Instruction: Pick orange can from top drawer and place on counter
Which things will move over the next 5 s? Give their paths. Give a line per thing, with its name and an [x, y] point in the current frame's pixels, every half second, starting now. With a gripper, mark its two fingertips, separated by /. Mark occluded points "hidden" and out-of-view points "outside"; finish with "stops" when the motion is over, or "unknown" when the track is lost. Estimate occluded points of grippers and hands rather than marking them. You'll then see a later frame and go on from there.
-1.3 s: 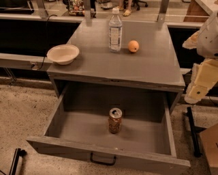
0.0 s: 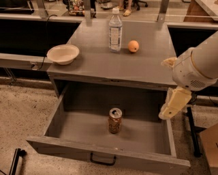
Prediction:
orange soda can: [115, 121] [115, 121] [115, 121] [115, 121] [115, 121] [115, 121] [115, 121] [115, 121] [116, 113] [124, 92] [131, 72]
robot gripper: [162, 117]/[162, 63] [148, 129]/[148, 81] [135, 139]/[137, 93] [126, 138]/[133, 96] [118, 138]/[127, 98] [111, 137]/[121, 99] [108, 133]/[117, 103] [108, 126]/[114, 108] [109, 116]/[113, 102] [117, 94]/[120, 79] [125, 74]/[127, 58]

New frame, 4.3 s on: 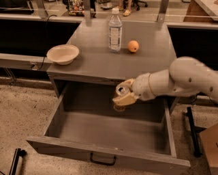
orange soda can: [121, 98] [129, 78] [136, 65] [142, 56] [145, 52] [143, 63] [139, 66] stops
robot gripper: [114, 100]/[118, 86] [122, 80]/[125, 65] [130, 66]/[132, 51] [136, 56]/[138, 42] [138, 51]/[141, 39] [131, 62]/[139, 49] [125, 71]/[137, 54] [124, 71]/[136, 53] [123, 69]/[135, 49] [127, 63]/[139, 42] [141, 54]/[154, 29]

